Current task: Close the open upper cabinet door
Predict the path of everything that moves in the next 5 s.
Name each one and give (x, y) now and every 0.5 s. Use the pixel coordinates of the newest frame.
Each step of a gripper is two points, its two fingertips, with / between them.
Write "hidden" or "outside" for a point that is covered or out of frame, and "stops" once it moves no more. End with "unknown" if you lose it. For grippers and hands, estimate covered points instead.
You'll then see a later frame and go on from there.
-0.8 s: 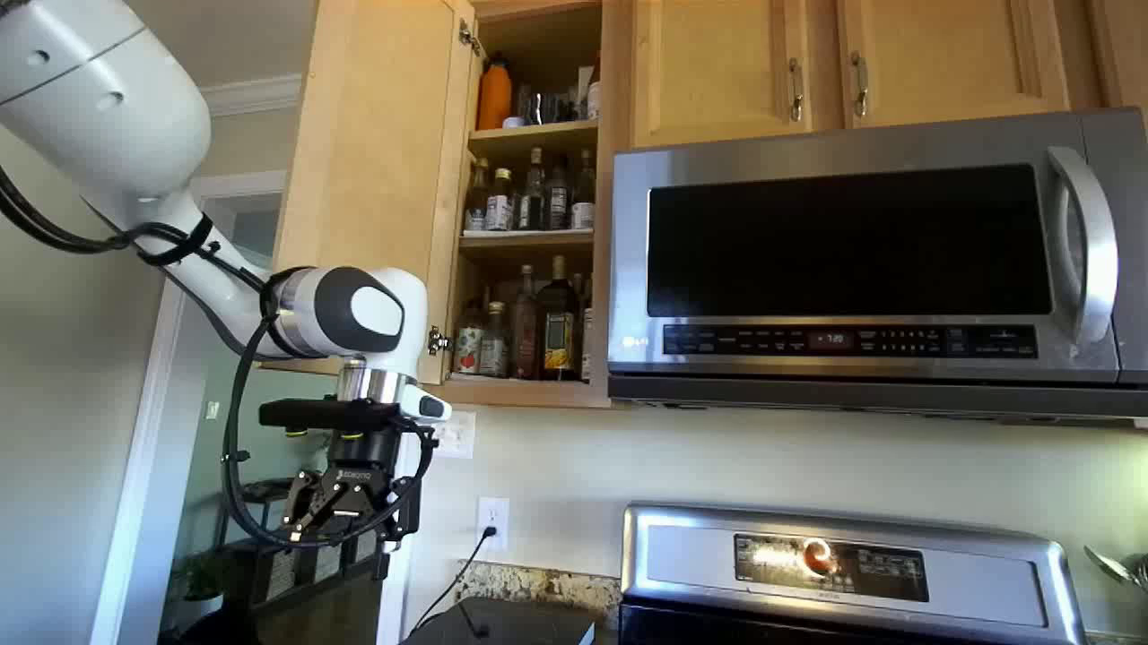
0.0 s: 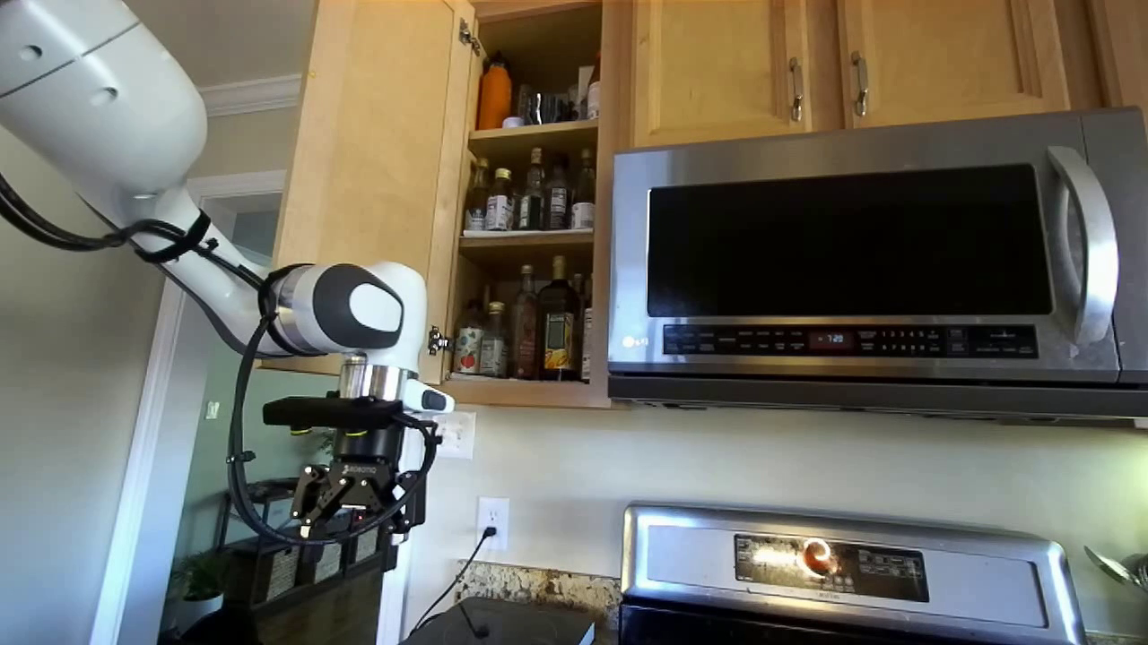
gripper: (387, 570)/(317, 565) (398, 523)/(327, 522) (381, 450)/(307, 451) (352, 407)/(278, 406) (349, 404)/(276, 403) (331, 375)/(260, 372) (297, 353)/(225, 348) (293, 339)/(224, 334) (304, 332)/(239, 329) (323, 325)/(260, 324) (349, 319)/(288, 320)

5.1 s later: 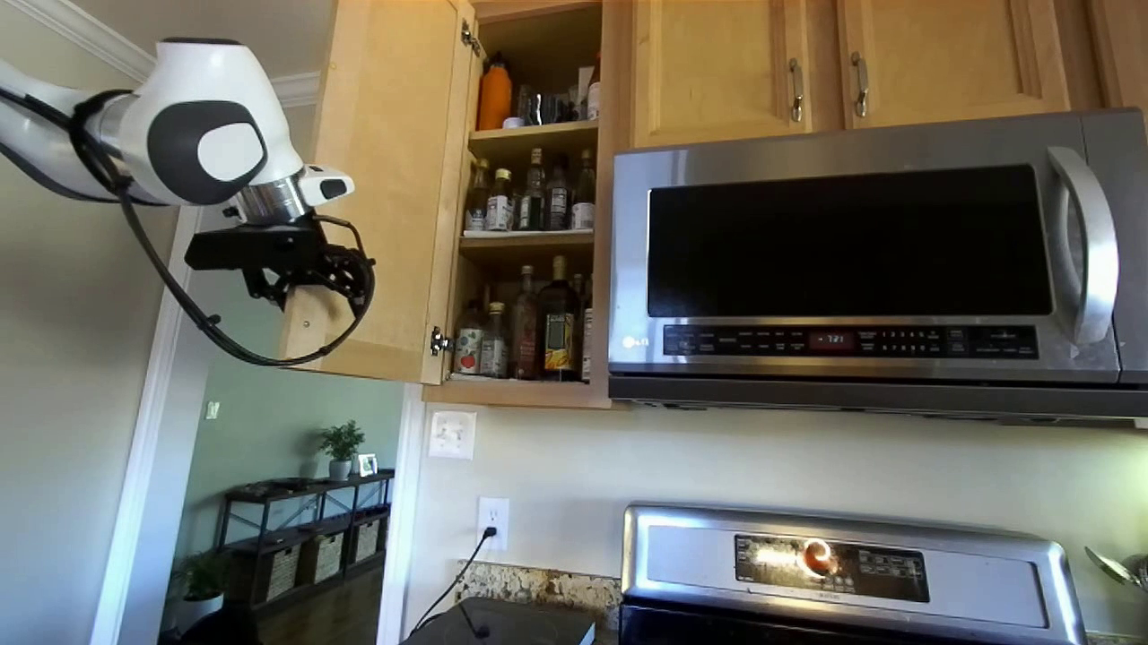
wooden cabinet door: (386, 176) (408, 174) (430, 173) (448, 172) (448, 172) (450, 172) (466, 175) (493, 181) (509, 187) (520, 191) (522, 192)
gripper: (359, 315)/(298, 318) (447, 294)/(389, 308) (481, 314)/(419, 335) (385, 349)/(303, 365) (350, 331)/(313, 338) (392, 322)/(389, 323) (436, 315)/(432, 316) (497, 325)/(494, 325) (508, 330)/(501, 330) (522, 335)/(507, 336) (506, 350)/(503, 350)

